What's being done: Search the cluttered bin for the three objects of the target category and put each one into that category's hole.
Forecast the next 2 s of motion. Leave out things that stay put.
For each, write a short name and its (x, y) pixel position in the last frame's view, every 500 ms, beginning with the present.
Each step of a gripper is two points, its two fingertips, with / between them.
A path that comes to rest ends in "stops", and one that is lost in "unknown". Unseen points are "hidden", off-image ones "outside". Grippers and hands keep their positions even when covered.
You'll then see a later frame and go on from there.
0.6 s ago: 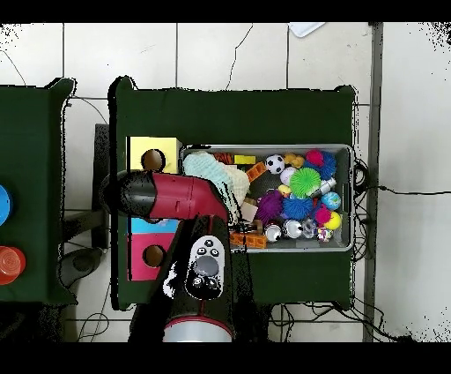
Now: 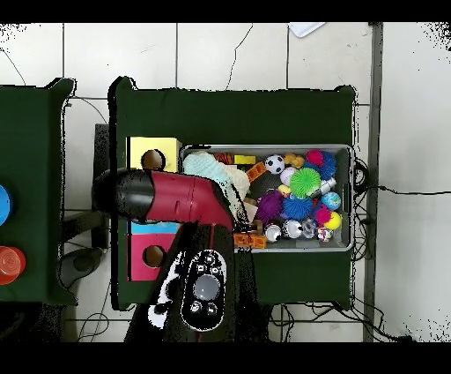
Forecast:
gripper: (162, 189)/(162, 189) (151, 194)/(151, 194) (134, 225)/(134, 225) (135, 238)/(135, 238) (140, 237)/(140, 237)

